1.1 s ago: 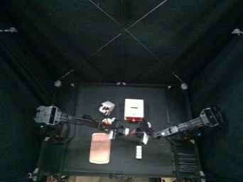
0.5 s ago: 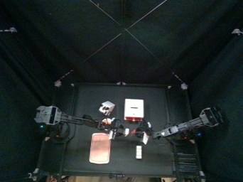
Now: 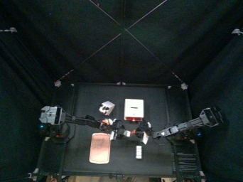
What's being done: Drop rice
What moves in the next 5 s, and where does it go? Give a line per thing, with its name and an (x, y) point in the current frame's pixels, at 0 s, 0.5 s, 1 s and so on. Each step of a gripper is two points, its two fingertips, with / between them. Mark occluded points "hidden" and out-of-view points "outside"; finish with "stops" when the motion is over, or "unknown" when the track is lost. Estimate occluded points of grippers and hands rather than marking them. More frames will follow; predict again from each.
white toy rice block: (128, 133) (130, 135) (132, 137) (134, 138) stops
red toy fish slice: (133, 132) (133, 132) (133, 132) (133, 132) (131, 130) (128, 125) (127, 120) (127, 116) (126, 112) (126, 111) (126, 109)
robot's left gripper: (127, 129)/(126, 137) (126, 128)/(125, 137) (126, 128)/(125, 137) (126, 128)/(125, 137) (125, 127)/(124, 136) (126, 126)/(124, 135) (126, 124)/(125, 134) (125, 117)/(126, 127) (126, 111)/(130, 119) (126, 109)/(131, 115) (124, 108)/(130, 114)
robot's right gripper: (134, 136)/(135, 131) (134, 136)/(135, 131) (134, 136)/(135, 131) (134, 135)/(135, 131) (132, 130)/(135, 127) (129, 123)/(132, 122) (130, 120)/(133, 120) (130, 117)/(133, 117) (129, 110)/(132, 111) (129, 108)/(131, 109) (130, 106)/(132, 107)

